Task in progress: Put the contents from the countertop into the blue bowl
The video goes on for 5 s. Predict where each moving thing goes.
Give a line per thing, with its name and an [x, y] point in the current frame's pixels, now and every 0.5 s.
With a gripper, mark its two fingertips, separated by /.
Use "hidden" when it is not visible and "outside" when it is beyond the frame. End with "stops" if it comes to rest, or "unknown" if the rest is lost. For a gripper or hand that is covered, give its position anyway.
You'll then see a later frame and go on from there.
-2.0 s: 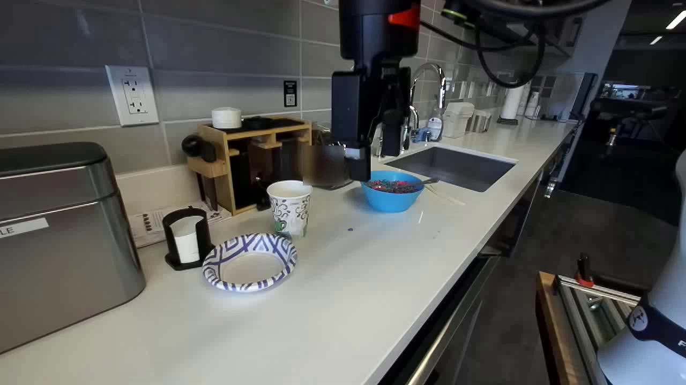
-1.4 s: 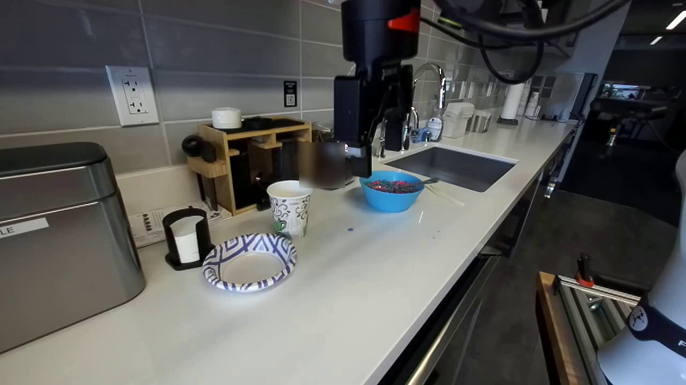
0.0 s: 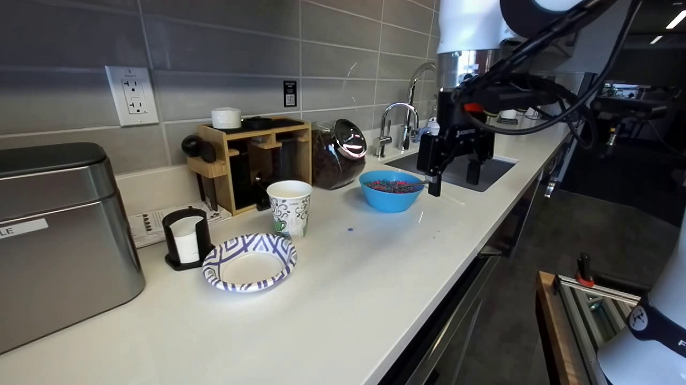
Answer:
gripper: [470, 184]/[436, 195] [471, 184]/[436, 194] [460, 184]/[425, 191] [457, 198]/[423, 202] [459, 211]/[425, 217] [462, 220]/[430, 226] [454, 225]/[431, 229] [449, 229]/[433, 232] [443, 231]/[437, 232] [441, 231]/[440, 231] [437, 229]/[437, 229]

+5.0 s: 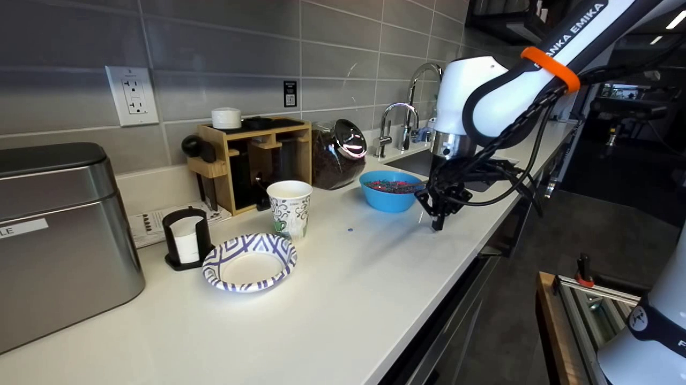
gripper: [437, 229]/[437, 229] [428, 210]/[428, 210] [405, 176]/[405, 176] [400, 172]/[396, 171] [408, 176]/[385, 171] [436, 187]/[400, 190] [452, 208]/[422, 214] [447, 214]/[424, 219] [445, 219]/[426, 223] [444, 230]/[433, 234] [446, 236]/[436, 240]

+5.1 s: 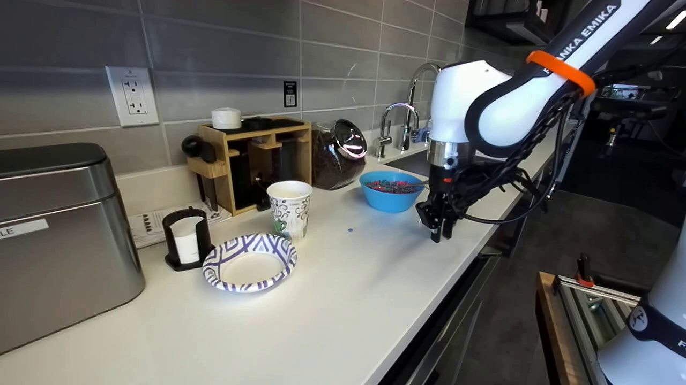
gripper: [445, 236]/[436, 240] [442, 238]/[437, 240] [439, 239]/[439, 239] [432, 221]/[432, 221] [418, 192]/[418, 192] [402, 171]/[402, 171] [406, 171]/[396, 168] [410, 167]/[381, 158] [414, 169]/[381, 159] [420, 163]/[387, 158] [420, 142]/[389, 144]

